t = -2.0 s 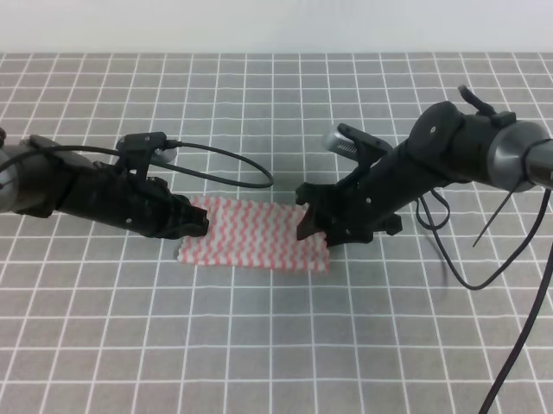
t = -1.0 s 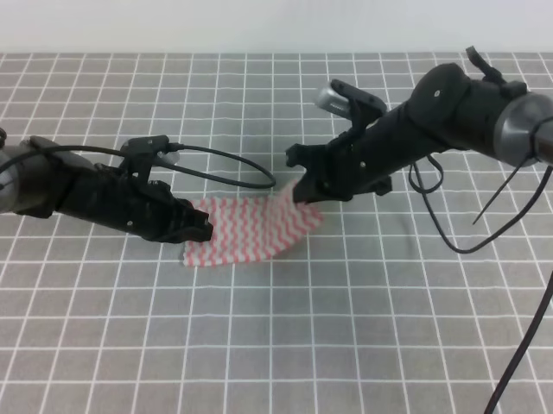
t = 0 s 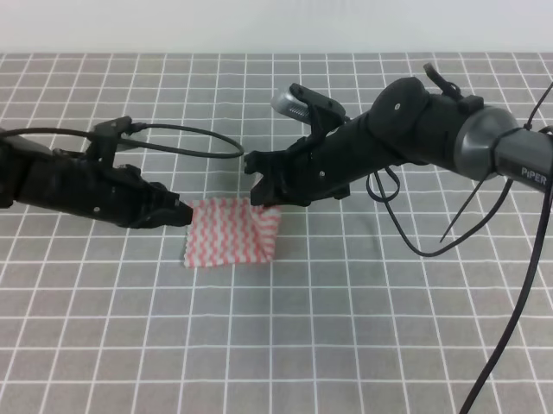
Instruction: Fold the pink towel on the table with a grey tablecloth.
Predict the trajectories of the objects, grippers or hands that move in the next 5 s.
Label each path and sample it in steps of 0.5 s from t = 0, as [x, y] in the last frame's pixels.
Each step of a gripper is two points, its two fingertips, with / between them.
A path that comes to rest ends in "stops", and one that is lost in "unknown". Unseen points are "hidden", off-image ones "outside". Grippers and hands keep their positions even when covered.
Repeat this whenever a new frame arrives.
pink zigzag towel: [235, 229] [231, 229] [228, 229] [226, 229] [224, 229] stops
left gripper: [190, 221]/[192, 211] [198, 231]/[200, 222] [198, 231]/[200, 222] [199, 231]/[201, 222] [200, 231]/[201, 222] [200, 231]/[201, 222] [199, 231]/[201, 222] [198, 233]/[200, 223] [178, 214]/[180, 205] [202, 227]/[205, 218] [205, 255]/[208, 246]
right gripper: [253, 204]/[251, 195] [241, 208]/[239, 198] [232, 213]/[231, 203] [219, 217]/[218, 207] [211, 220]/[209, 211] [208, 224]/[207, 214] [205, 229]/[203, 220] [200, 228]/[199, 218] [191, 230]/[189, 220] [229, 234]/[227, 224] [246, 250]/[242, 241]

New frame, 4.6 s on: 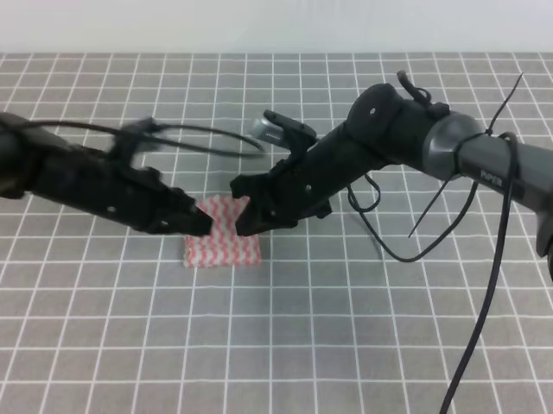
left gripper: [209, 231]/[212, 222] [204, 261]/[207, 252] [207, 216]/[211, 207] [195, 180]/[199, 170] [194, 181]/[198, 171] [182, 153]/[185, 143] [168, 118]/[170, 108] [77, 136]/[79, 117] outside outside outside
right gripper: [239, 235]/[237, 225] [248, 254]/[244, 245] [250, 251]/[246, 241] [240, 207]/[238, 198] [251, 219]/[249, 210] [253, 213]/[251, 203] [259, 193]/[256, 183] [264, 106]/[257, 89] [323, 78]/[319, 57] outside outside

